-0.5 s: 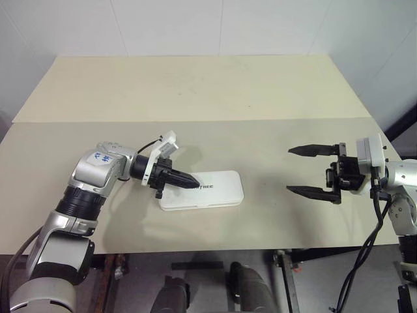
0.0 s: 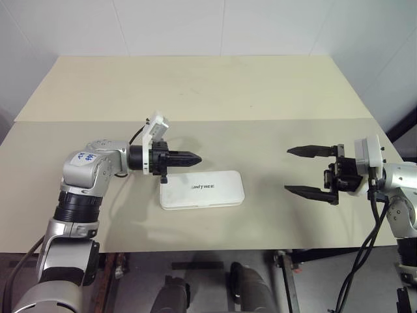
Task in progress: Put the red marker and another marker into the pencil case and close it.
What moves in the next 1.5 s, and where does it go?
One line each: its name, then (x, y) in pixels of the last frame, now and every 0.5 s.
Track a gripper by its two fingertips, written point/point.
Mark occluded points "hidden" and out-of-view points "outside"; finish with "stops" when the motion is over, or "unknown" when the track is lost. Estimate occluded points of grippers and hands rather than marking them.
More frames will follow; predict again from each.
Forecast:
left gripper: (199, 159)/(202, 160) (196, 136)/(199, 140) (172, 130)/(181, 144) (158, 130)/(169, 151)
right gripper: (287, 151)/(284, 186) (289, 149)/(285, 185) (287, 140)/(282, 174) (285, 138)/(280, 171)

